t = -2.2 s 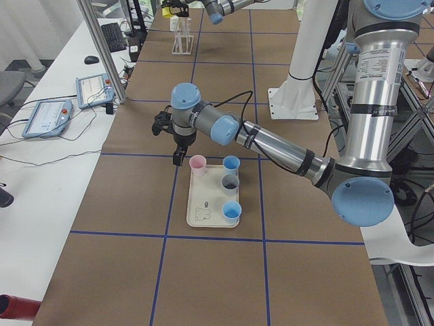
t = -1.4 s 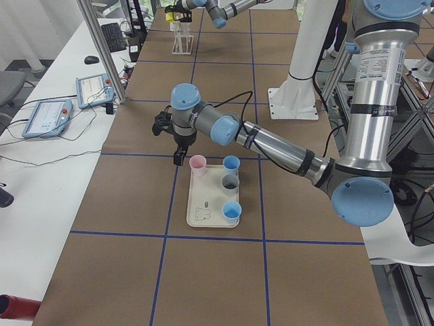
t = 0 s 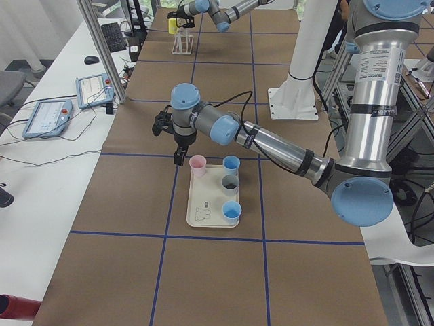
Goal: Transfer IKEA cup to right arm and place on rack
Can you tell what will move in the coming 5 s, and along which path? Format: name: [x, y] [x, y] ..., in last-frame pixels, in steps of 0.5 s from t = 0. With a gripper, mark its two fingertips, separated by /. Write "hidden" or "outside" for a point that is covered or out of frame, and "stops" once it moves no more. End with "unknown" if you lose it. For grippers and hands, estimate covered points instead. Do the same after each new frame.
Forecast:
robot's left gripper: [181, 164]/[189, 145] [181, 164]/[189, 145] [181, 164]/[189, 145] [180, 162]/[188, 143] [181, 163]/[189, 145] [184, 166]/[190, 149] [190, 170]/[194, 154] [192, 173]/[196, 160] [195, 171]/[197, 164] [197, 172]/[198, 167] [198, 169]/[198, 169]
robot's right gripper: [177, 18]/[169, 18] [178, 17]/[168, 18] [176, 15]/[166, 13] [183, 19]/[172, 10] [193, 29]/[184, 19] [199, 37]/[191, 29] [201, 43]/[193, 35] stops

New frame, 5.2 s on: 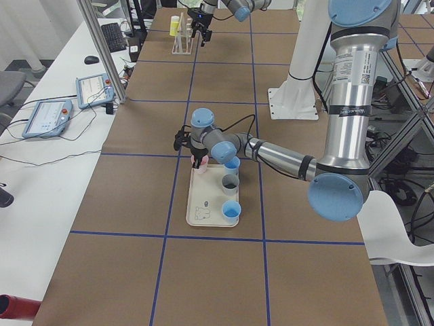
pink cup: [199, 163] [198, 137] [198, 111] [201, 70] hidden hidden hidden hidden hidden hidden hidden
robot's left gripper: [198, 167]/[198, 166] [193, 151]/[193, 151] [201, 113]/[200, 112] [205, 76]/[205, 76] [213, 67]/[213, 67] [214, 65]/[214, 65] stops
robot's right gripper: [203, 47]/[194, 39] [202, 53]/[192, 46] [203, 63]/[191, 56] [210, 70]/[198, 62] [218, 72]/[205, 64] [220, 71]/[206, 63] stops

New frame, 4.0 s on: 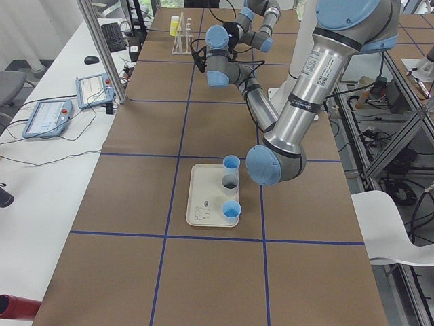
pink cup: hidden hidden hidden hidden hidden [196, 48] [186, 35] [175, 22] [166, 13] [163, 12] [166, 15]
robot's left gripper: [217, 64]/[217, 64] [216, 65]/[216, 65] [216, 65]/[216, 64] [217, 65]/[215, 61] [217, 72]/[210, 55] [208, 97]/[203, 80] [200, 121]/[200, 103] [199, 124]/[200, 107] stops
robot's right gripper: [223, 69]/[208, 60] [223, 69]/[208, 60] [222, 68]/[208, 61] [220, 67]/[209, 62] [216, 67]/[206, 60] [205, 58]/[196, 51] [191, 43]/[183, 34] [179, 25]/[171, 17] [171, 10]/[162, 7] [168, 11]/[159, 10] [171, 12]/[163, 12]

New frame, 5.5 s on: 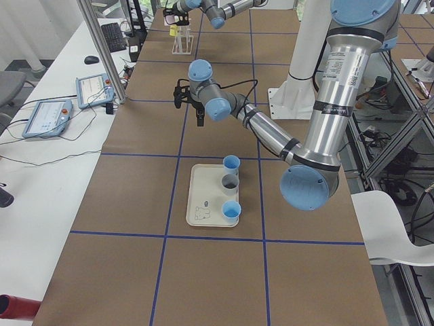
pink cup: [169, 19] [171, 23] [172, 28] [172, 31] stops
robot's left gripper: [200, 125]/[200, 108] [200, 125]/[200, 108] [200, 125]/[200, 108] [200, 125]/[200, 108] [200, 125]/[200, 108] [197, 142]/[199, 125] [199, 169]/[204, 152] [213, 197]/[220, 179] [221, 222]/[227, 203] [229, 232]/[235, 212] [227, 229]/[231, 212]
robot's right gripper: [174, 16]/[166, 16] [175, 19]/[167, 19] [176, 20]/[167, 21] [176, 19]/[165, 20] [174, 19]/[162, 16] [179, 27]/[168, 17] [189, 40]/[181, 29] [197, 53]/[190, 43] [199, 56]/[191, 46] stops

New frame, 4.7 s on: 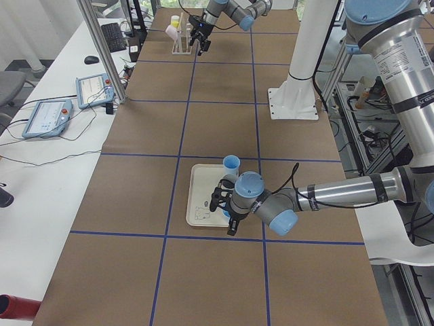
blue cup: [231, 212] hidden hidden hidden hidden hidden [181, 126] hidden hidden hidden hidden
robot's left gripper: [230, 232]/[235, 213] [224, 228]/[228, 211] [224, 223]/[226, 216] [227, 218]/[228, 215] [224, 210]/[224, 210] [196, 181]/[196, 181] [183, 117]/[182, 116] [189, 77]/[189, 76] [200, 68]/[200, 68] [206, 67]/[206, 67] [208, 68]/[208, 67]
robot's right gripper: [199, 56]/[192, 47] [200, 57]/[192, 47] [200, 57]/[192, 48] [200, 57]/[192, 48] [200, 58]/[192, 49] [201, 63]/[192, 54] [204, 69]/[194, 60] [209, 71]/[198, 61] [217, 74]/[204, 64] stops

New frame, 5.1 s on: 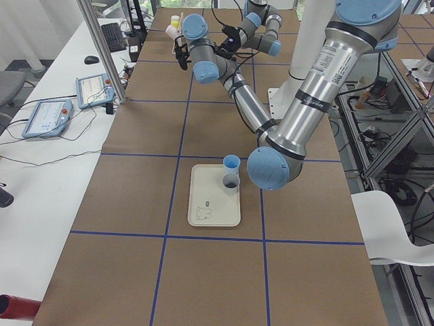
blue cup: hidden hidden hidden hidden hidden [178, 48] [182, 38] [186, 25] [191, 11] stops
robot's left gripper: [209, 68]/[209, 67] [210, 68]/[209, 68] [210, 67]/[210, 67] [210, 67]/[209, 61] [208, 73]/[204, 54] [198, 99]/[196, 80] [185, 137]/[189, 119] [179, 159]/[187, 143] stops
robot's right gripper: [218, 74]/[205, 63] [218, 73]/[204, 62] [217, 73]/[204, 62] [214, 72]/[204, 64] [207, 69]/[198, 60] [191, 62]/[183, 53] [181, 47]/[173, 39] [187, 25]/[178, 18] [196, 8]/[187, 4] outside [194, 4]/[185, 2]

